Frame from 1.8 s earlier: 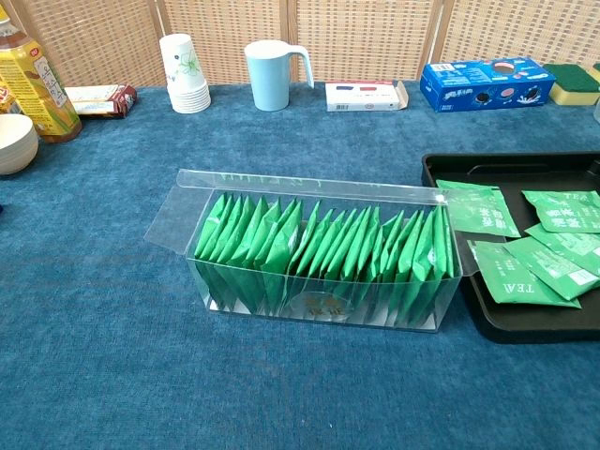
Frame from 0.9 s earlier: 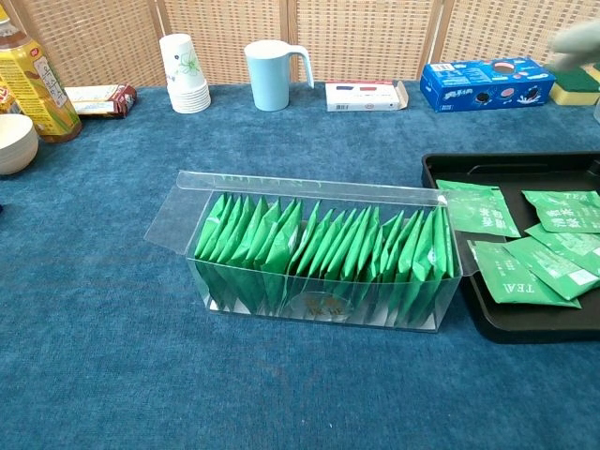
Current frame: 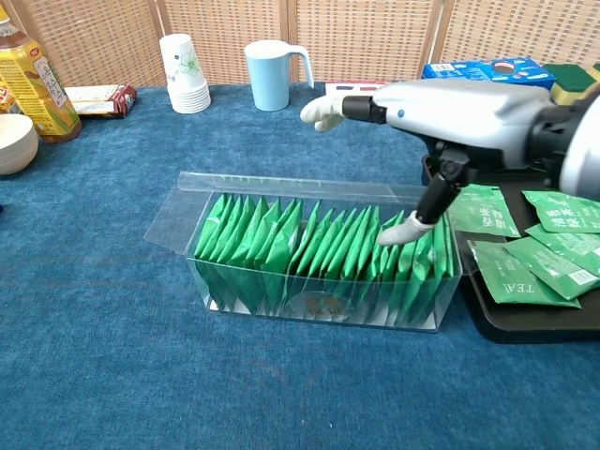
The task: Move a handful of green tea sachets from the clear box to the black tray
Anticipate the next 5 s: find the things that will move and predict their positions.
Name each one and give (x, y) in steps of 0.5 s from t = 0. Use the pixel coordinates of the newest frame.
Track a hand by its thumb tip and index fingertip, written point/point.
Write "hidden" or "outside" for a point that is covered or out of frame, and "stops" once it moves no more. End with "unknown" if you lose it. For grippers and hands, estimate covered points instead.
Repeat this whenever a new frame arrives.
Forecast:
clear plastic tea box: (321, 249) (322, 225) (322, 223) (331, 232) (334, 238) stops
handful of green tea sachets: (344, 257) (346, 250) (347, 249) (356, 260) (359, 264) (359, 263) (358, 262) (358, 262) (358, 262) (358, 262) (351, 260)
five-fingered robot hand: (379, 240)/(302, 116) (371, 147)/(318, 113) (375, 125)/(331, 131) (368, 117)/(338, 147) (367, 114)/(330, 118) (372, 138)/(325, 80) (343, 125)/(280, 19) (385, 213)/(312, 160) (394, 230)/(322, 195) (396, 239)/(326, 217) (383, 239)/(316, 224)

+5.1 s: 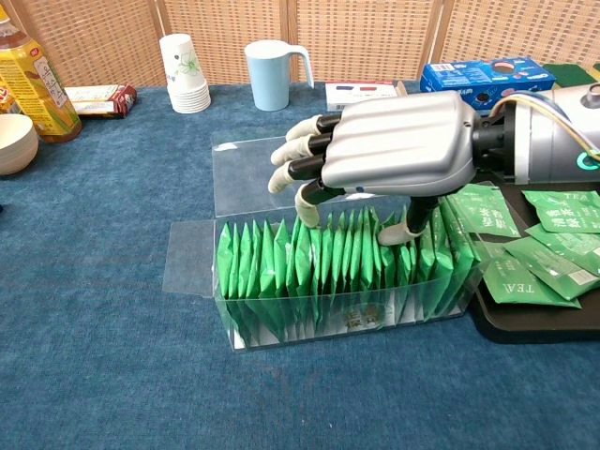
handful of green tea sachets: (350, 260) (351, 257) (354, 260) (351, 260) (345, 259) (343, 254) (336, 238) (343, 195) (401, 111) (456, 62) (513, 77)
five-fingered robot hand: (380, 239)/(313, 225) (383, 236)/(318, 224) (385, 240)/(327, 226) (379, 242)/(327, 228) (367, 238)/(329, 225) (354, 229)/(330, 220) (344, 206)/(330, 200) (372, 153)/(357, 145) (450, 67)/(435, 55) (517, 18)/(502, 7) (564, 39)/(554, 25)

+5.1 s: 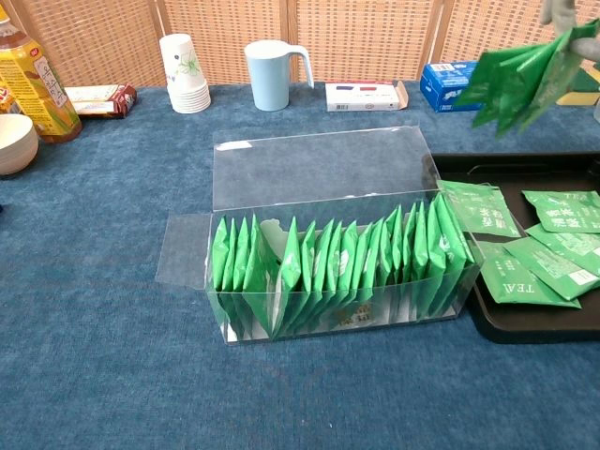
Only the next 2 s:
handful of green tea sachets: (525, 82) (558, 114) (546, 197) (539, 206) (539, 206)
five-fingered robot hand: (573, 46)/(564, 31) (598, 82)/(594, 70) (598, 98)/(571, 38) (598, 89)/(567, 12) outside

